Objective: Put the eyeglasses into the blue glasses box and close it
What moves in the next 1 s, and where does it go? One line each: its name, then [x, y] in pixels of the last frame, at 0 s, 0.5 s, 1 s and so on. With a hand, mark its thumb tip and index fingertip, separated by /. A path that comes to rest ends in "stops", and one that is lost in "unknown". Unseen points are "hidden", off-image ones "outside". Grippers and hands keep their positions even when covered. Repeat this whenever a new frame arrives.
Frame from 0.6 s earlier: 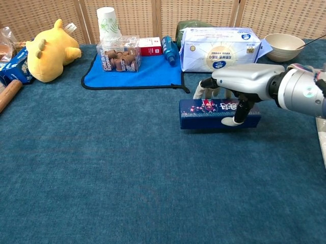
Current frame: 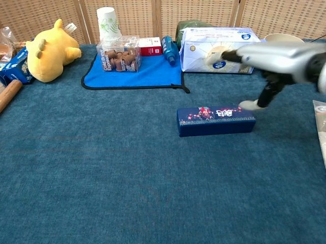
silver robot hand: [240, 105]/[206, 63] [308, 59]/[312, 21] outside

